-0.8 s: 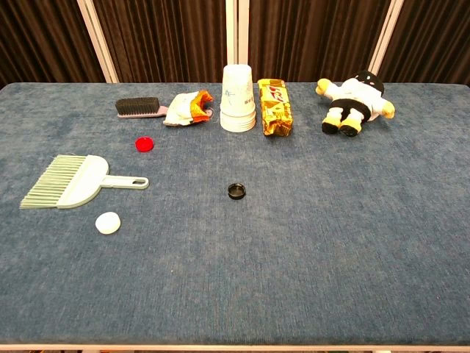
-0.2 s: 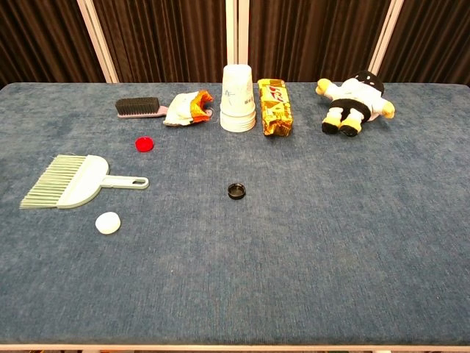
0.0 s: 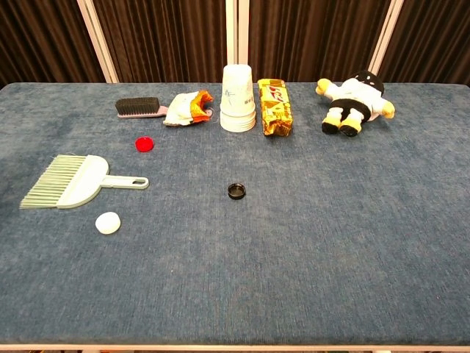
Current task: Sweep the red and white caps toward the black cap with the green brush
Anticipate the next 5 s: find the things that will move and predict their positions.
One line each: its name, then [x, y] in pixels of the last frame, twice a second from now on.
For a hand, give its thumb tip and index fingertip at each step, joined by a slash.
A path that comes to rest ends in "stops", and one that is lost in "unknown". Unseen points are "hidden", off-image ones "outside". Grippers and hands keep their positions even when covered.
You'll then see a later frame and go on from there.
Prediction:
green brush: [79, 182] [79, 182] [79, 182] [79, 182] [80, 182] [81, 182] [85, 150] [97, 111] [138, 131] [181, 151] [211, 158]
robot hand: outside [80, 157]/[105, 125] [98, 180]/[120, 153] [108, 189]/[129, 165] [112, 190]/[130, 172] [115, 188]/[128, 173] [118, 149]/[126, 133] [127, 101]/[132, 85] [164, 115]/[166, 100] [210, 136]/[213, 123] [240, 139]/[245, 124]

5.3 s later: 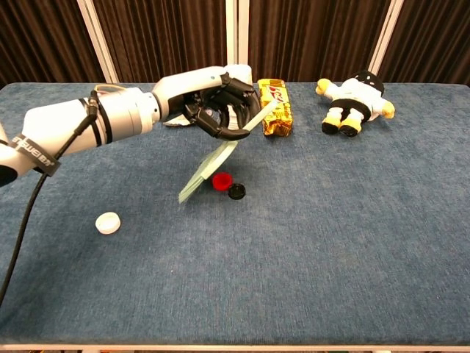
green brush: [220, 155] [222, 146] [152, 141] [104, 174] [115, 202] [178, 193] [226, 180] [201, 150] [134, 146] [90, 178] [90, 179]
red cap: [222, 181] [227, 183] [228, 183] [228, 183] [228, 183] [228, 183] hidden hidden [232, 180] stops
white cap: [108, 223] [108, 223] [108, 223] [108, 223] [108, 223] hidden hidden hidden [222, 193] stops
robot hand: [248, 133]/[254, 117] [248, 123]/[255, 106] [179, 119]/[180, 103] [134, 147]/[132, 131] [147, 174]/[145, 157] [212, 172]/[211, 154] [259, 161]/[259, 142] [231, 133]/[234, 111] [162, 135]/[172, 111] [85, 157]/[99, 116] [34, 134]/[43, 68]

